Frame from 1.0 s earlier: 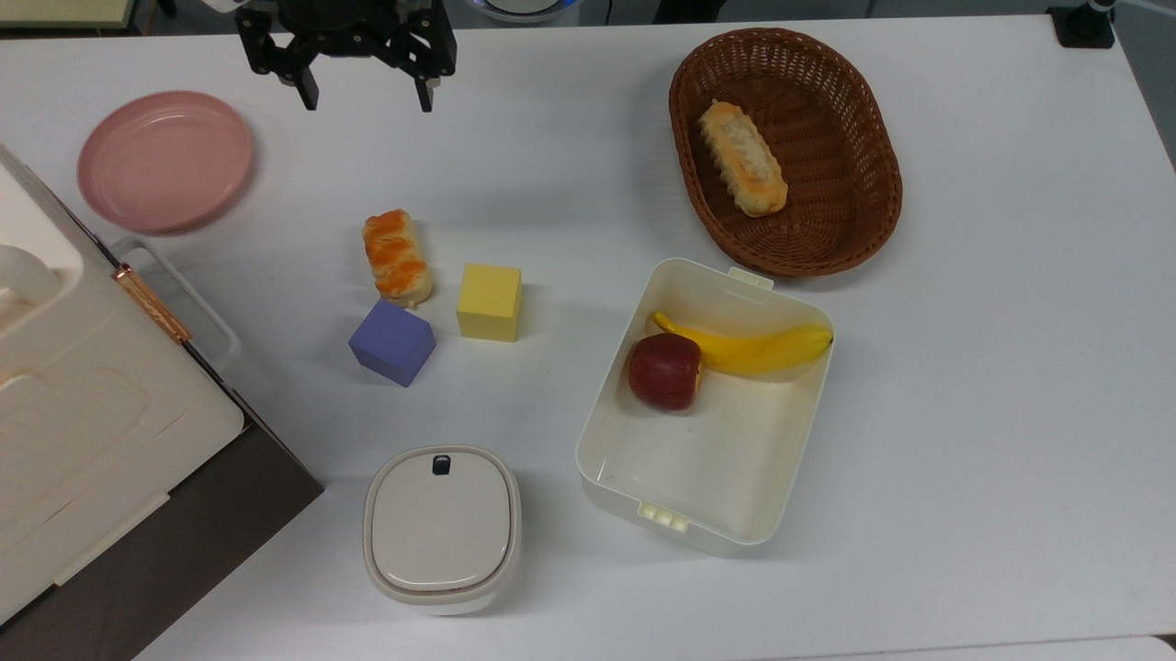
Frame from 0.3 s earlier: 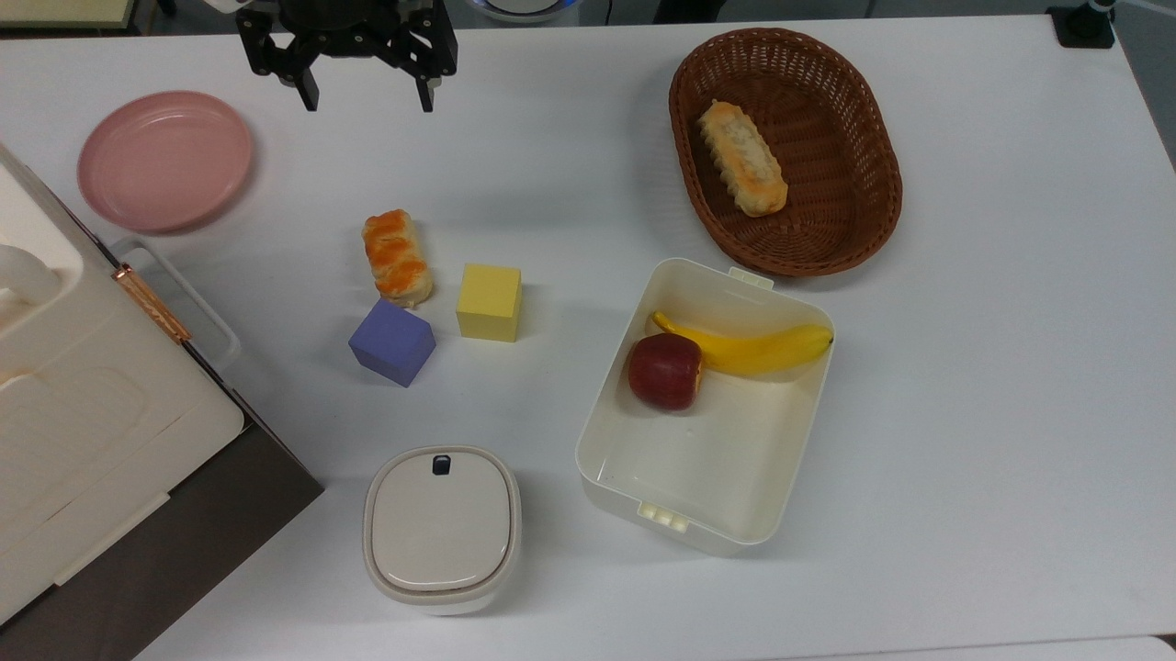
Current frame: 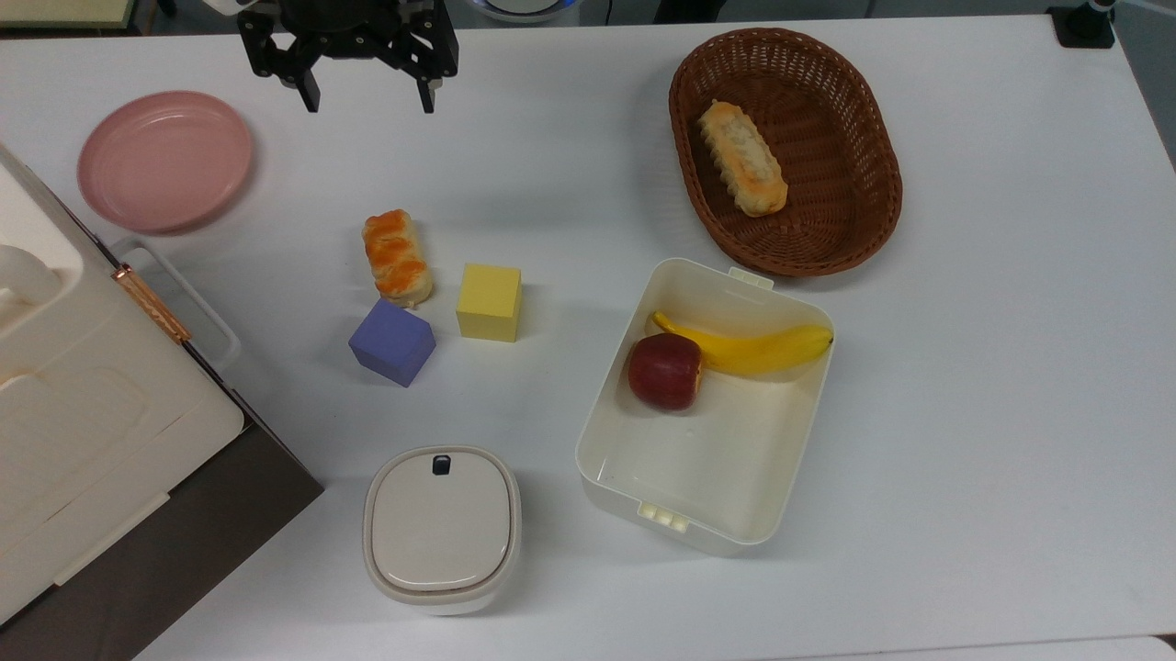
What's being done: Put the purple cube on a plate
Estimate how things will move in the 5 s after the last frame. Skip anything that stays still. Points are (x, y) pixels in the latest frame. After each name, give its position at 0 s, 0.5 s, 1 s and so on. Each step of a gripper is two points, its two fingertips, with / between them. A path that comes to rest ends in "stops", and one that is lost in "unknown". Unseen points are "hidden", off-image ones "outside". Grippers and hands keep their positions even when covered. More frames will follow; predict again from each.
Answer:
purple cube: (391, 343) (391, 343) (391, 343) (391, 343) (391, 343) (391, 343) (391, 343) (391, 343) (388, 342) (341, 297) (257, 203)
gripper: (320, 105)/(424, 104) (325, 109)/(428, 108) (334, 113)/(437, 111) (349, 122)/(452, 120) (348, 124)/(452, 124) (325, 198)/(417, 221) (311, 301)/(389, 333) (343, 323)/(418, 352) (365, 332)/(423, 353) (319, 281)/(367, 293) (237, 198)/(286, 205)

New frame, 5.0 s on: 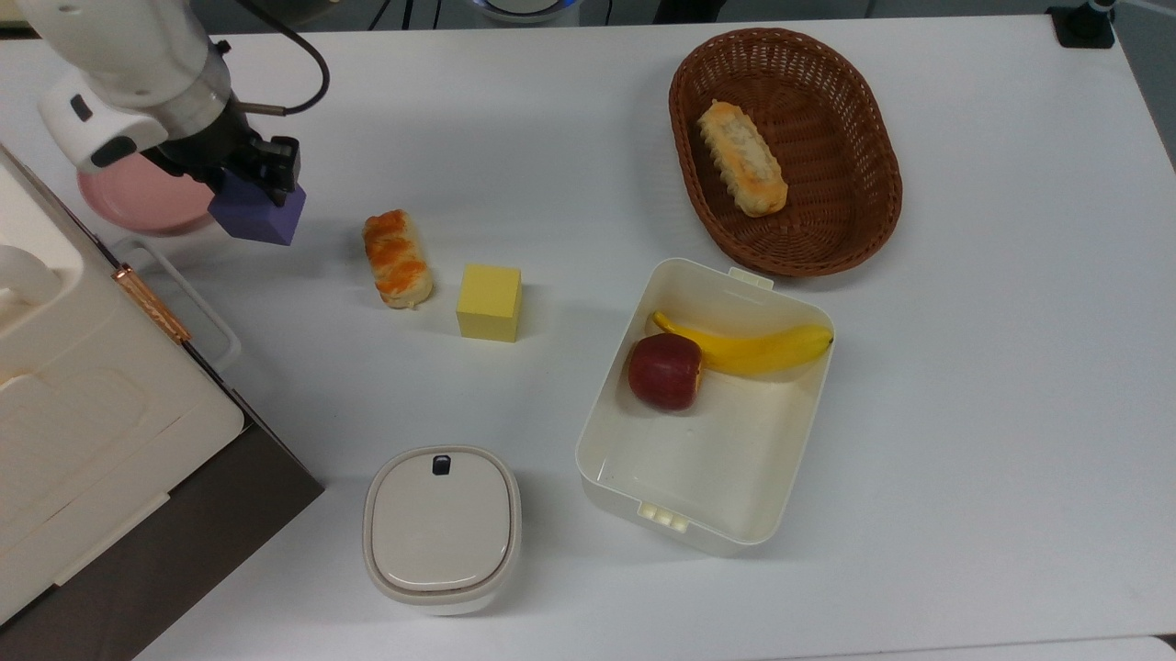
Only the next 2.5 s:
purple cube: (257, 204) (176, 124) (144, 86) (152, 132) (158, 152) (160, 154)
gripper: (237, 198)/(287, 205) (157, 118)/(208, 121) (129, 89)/(175, 90) (144, 148)/(185, 149) (98, 138)/(176, 139) (181, 118)/(275, 120)

